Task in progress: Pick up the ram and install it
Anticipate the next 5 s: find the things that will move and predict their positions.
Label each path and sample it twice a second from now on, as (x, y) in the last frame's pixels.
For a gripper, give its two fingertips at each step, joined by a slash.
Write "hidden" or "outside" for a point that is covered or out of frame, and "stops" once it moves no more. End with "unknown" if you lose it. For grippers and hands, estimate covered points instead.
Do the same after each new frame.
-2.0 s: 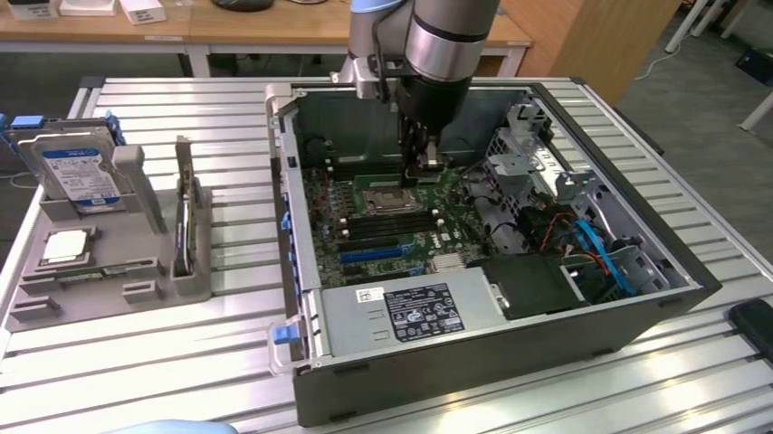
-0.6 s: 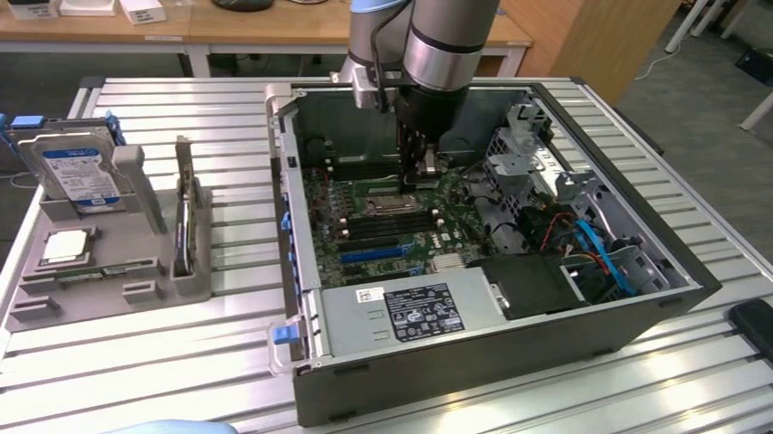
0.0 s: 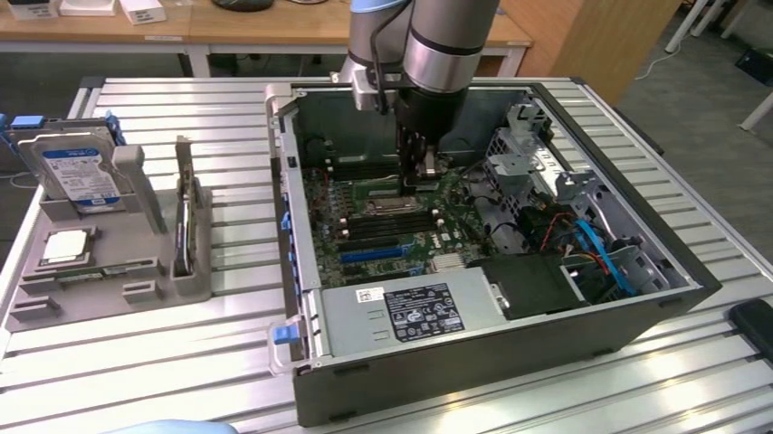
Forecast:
green RAM stick: (397, 188) (397, 191) (396, 193) (396, 194) (395, 195) (395, 197) (394, 200) stops
gripper: (401, 191)/(401, 192) (400, 193)/(401, 195) (400, 195)/(400, 197) (399, 195)/(400, 197) (399, 197)/(399, 199) (398, 199)/(399, 201) (398, 201)/(398, 203) stops

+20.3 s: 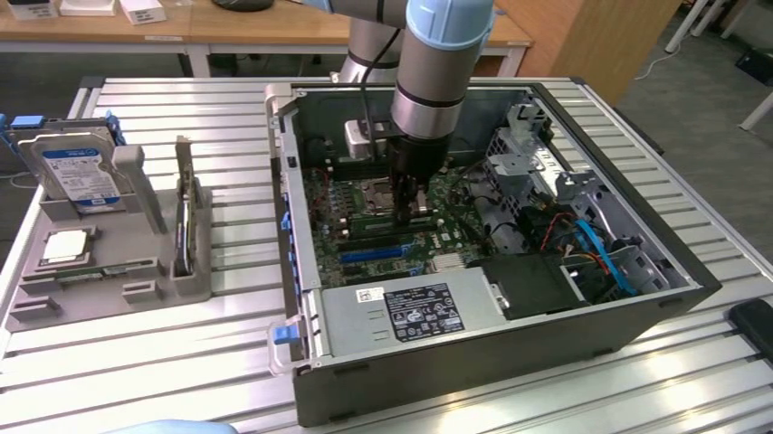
gripper: (395, 222)/(396, 225) (394, 219)/(397, 228) (394, 217)/(398, 229) (395, 213)/(399, 225) (397, 207)/(401, 218) (398, 200)/(403, 212) (400, 195)/(405, 207) (402, 191)/(406, 203) (404, 186)/(408, 198) stops

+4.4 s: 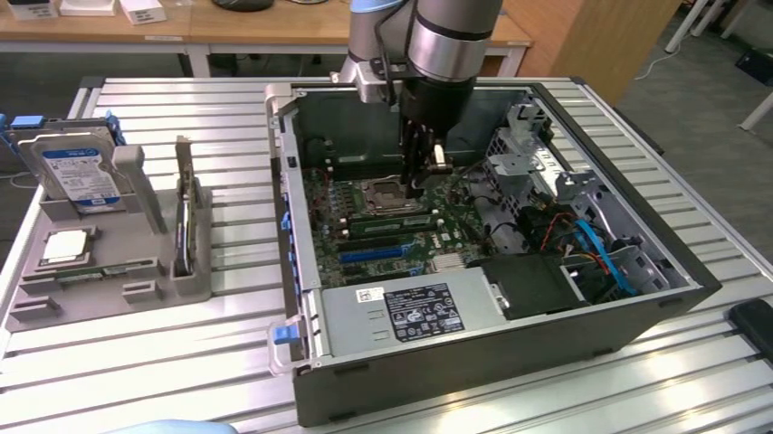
gripper: (404, 184)/(409, 196) (404, 184)/(409, 196) (404, 184)/(409, 196) (405, 186)/(408, 194) (406, 190)/(406, 190) (409, 189)/(410, 190) (424, 189)/(424, 189) (435, 189)/(435, 189) (436, 193)/(436, 193) (435, 197)/(435, 197) (434, 200)/(434, 200)

